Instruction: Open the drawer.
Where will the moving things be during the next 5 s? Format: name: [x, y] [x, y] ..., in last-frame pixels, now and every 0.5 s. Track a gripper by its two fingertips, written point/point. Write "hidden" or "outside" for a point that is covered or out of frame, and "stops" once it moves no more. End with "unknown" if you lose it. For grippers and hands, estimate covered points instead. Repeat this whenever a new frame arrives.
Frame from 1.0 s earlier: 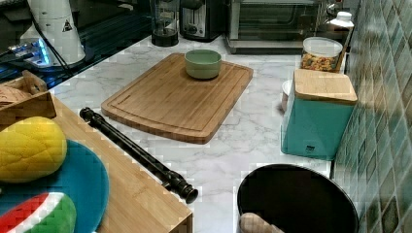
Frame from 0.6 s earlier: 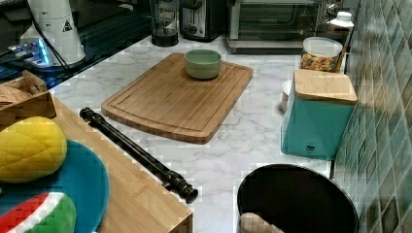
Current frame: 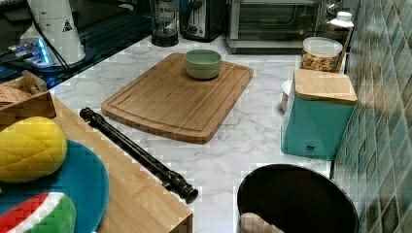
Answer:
wooden drawer with black handle: [105, 180] [105, 180] [105, 180] [105, 180] [105, 180] [105, 180] [105, 180] [105, 180] [105, 180] [105, 180] [114, 175]
robot gripper: outside outside [122, 98]/[174, 97] [124, 106]/[174, 102] [126, 113]/[175, 108] [125, 123]/[173, 118] [124, 134]/[169, 131] [123, 145]/[166, 144] [120, 151]/[161, 152] [115, 149]/[155, 154] [124, 149]/[164, 153]

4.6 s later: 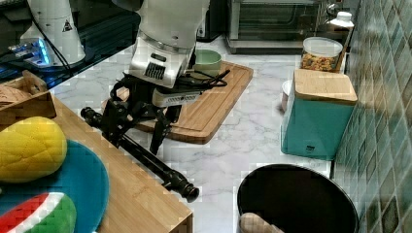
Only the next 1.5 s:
wooden drawer with black handle: [106, 180] [116, 174] [134, 163] [158, 150]
robot gripper: [115, 148]/[153, 154] [127, 150]/[166, 153] [148, 143]/[185, 146] [175, 127]/[207, 132]

